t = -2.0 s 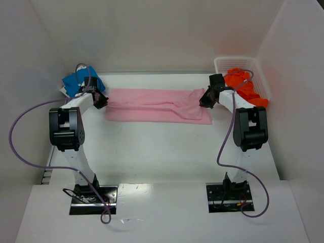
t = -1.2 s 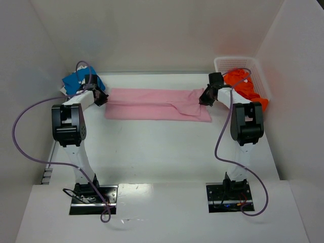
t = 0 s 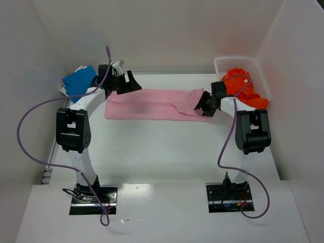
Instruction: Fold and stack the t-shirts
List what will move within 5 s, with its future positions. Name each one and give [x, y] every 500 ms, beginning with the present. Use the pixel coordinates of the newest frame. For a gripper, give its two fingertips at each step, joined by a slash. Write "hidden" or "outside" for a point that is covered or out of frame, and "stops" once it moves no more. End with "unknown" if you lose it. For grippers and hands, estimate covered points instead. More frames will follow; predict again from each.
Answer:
robot's left gripper: [131, 91]/[142, 88] [152, 102]/[161, 101] [160, 108]/[167, 107] [166, 109]/[174, 108] [176, 111]/[184, 110] [176, 109]/[181, 108] [176, 111]/[181, 109] [176, 111]/[182, 109] [175, 111]/[183, 109] [172, 111]/[182, 108] [172, 112]/[181, 110]
robot's right gripper: [195, 109]/[202, 114] [195, 108]/[200, 112] [197, 105]/[197, 105] [197, 106]/[201, 109] [197, 110]/[202, 113] [197, 109]/[200, 111] [196, 111]/[201, 114] [197, 113]/[198, 113] [197, 103]/[197, 103] [197, 91]/[197, 91] [197, 85]/[200, 87]

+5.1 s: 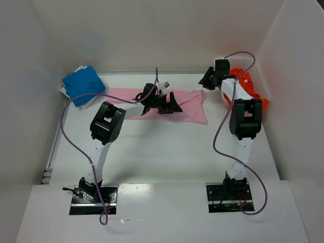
robot's left gripper: [174, 112]/[182, 111] [171, 114]/[181, 113] [157, 99]/[169, 98] [146, 109]/[158, 107] [144, 110]/[157, 108] [136, 112]/[149, 108] [134, 114]/[147, 110] stops
robot's right gripper: [199, 83]/[203, 86] [187, 105]/[190, 107] [190, 114]/[191, 115] [200, 114]/[201, 114] [197, 106]/[201, 109] [185, 104]/[189, 106] [185, 105]/[188, 106] [184, 98]/[187, 99] [181, 86]/[184, 88] [186, 92]/[189, 93] [188, 105]/[189, 106]

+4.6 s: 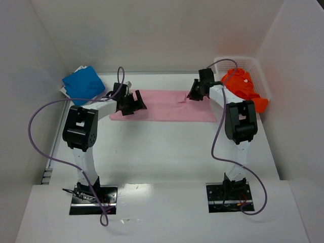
robot's left gripper: [134, 113]/[146, 108] [134, 113]/[146, 108] [132, 112]/[144, 107] [131, 112]/[143, 107] [130, 111]/[142, 107] [130, 111]/[142, 107] [130, 111]/[142, 107] [130, 111]/[142, 107] [125, 108]/[138, 104] [112, 96]/[125, 93] [112, 95]/[125, 99]
robot's right gripper: [187, 97]/[189, 98] [188, 104]/[189, 104] [184, 99]/[185, 99] [178, 91]/[179, 91] [184, 90]/[184, 90] [187, 107]/[187, 107] [185, 102]/[185, 102] [178, 94]/[178, 94] [178, 91]/[178, 91] [188, 82]/[191, 83] [188, 102]/[198, 106]

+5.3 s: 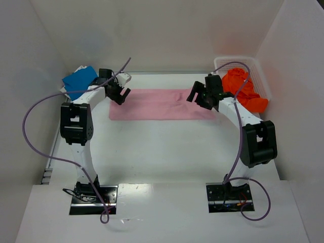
pink t-shirt: [161, 104] [161, 104] [167, 108] [169, 116] stops
robot's left gripper: [113, 93]/[124, 101] [117, 98]/[125, 108] [126, 103]/[133, 115] [139, 124]/[146, 136] [139, 129]/[149, 140] [135, 119]/[145, 130] [134, 126]/[144, 137] [134, 129]/[141, 137] [134, 133]/[139, 138] [136, 138]/[138, 139] [131, 134]/[131, 134]
robot's right gripper: [187, 100]/[200, 105] [188, 100]/[202, 106] [188, 99]/[202, 105] [189, 100]/[204, 105] [190, 105]/[204, 111] [190, 104]/[203, 110] [188, 102]/[202, 108] stops

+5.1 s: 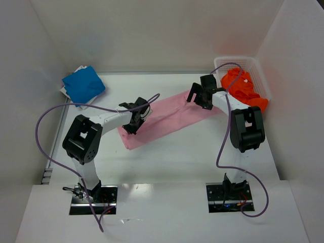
pink t-shirt: [168, 116] [165, 115] [164, 115] [164, 115] [164, 115] [164, 115] [165, 115] [167, 118] [167, 122] [166, 125] [165, 125]
robot's left gripper: [129, 133]/[129, 133] [123, 123]/[123, 123] [110, 121]/[122, 126] [103, 110]/[117, 116] [116, 103]/[129, 113] [122, 115]/[131, 126] [120, 114]/[129, 126] [132, 122]/[140, 135] [137, 131]/[144, 144] [143, 137]/[149, 150] [146, 139]/[153, 151]
robot's right gripper: [189, 101]/[202, 107] [189, 101]/[202, 107] [189, 101]/[202, 107] [189, 102]/[203, 107] [192, 99]/[206, 105] [194, 98]/[207, 104] [193, 98]/[207, 105] [193, 98]/[207, 104] [191, 102]/[204, 108] [185, 98]/[198, 103] [168, 92]/[181, 96]

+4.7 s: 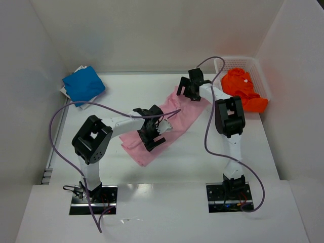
pink t-shirt: [165, 126] [165, 125] [166, 127] [166, 128] [166, 128] [169, 129] [173, 132] [172, 131] [169, 130] [166, 128] [165, 128]
robot's left gripper: [143, 138]/[150, 151] [150, 142]/[158, 153] [156, 152]/[167, 159] [151, 144]/[165, 148] [152, 149]/[166, 153] [161, 155]/[173, 158] [165, 159]/[178, 162] [160, 157]/[173, 158] [157, 155]/[170, 155] [154, 136]/[167, 140] [140, 144]/[155, 146]
robot's right gripper: [178, 95]/[191, 100] [162, 91]/[175, 94] [166, 89]/[179, 92] [176, 92]/[190, 96] [175, 96]/[189, 100] [171, 96]/[184, 100] [169, 95]/[182, 98] [163, 91]/[176, 94] [159, 87]/[172, 90] [169, 86]/[183, 89] [186, 115]/[200, 120]

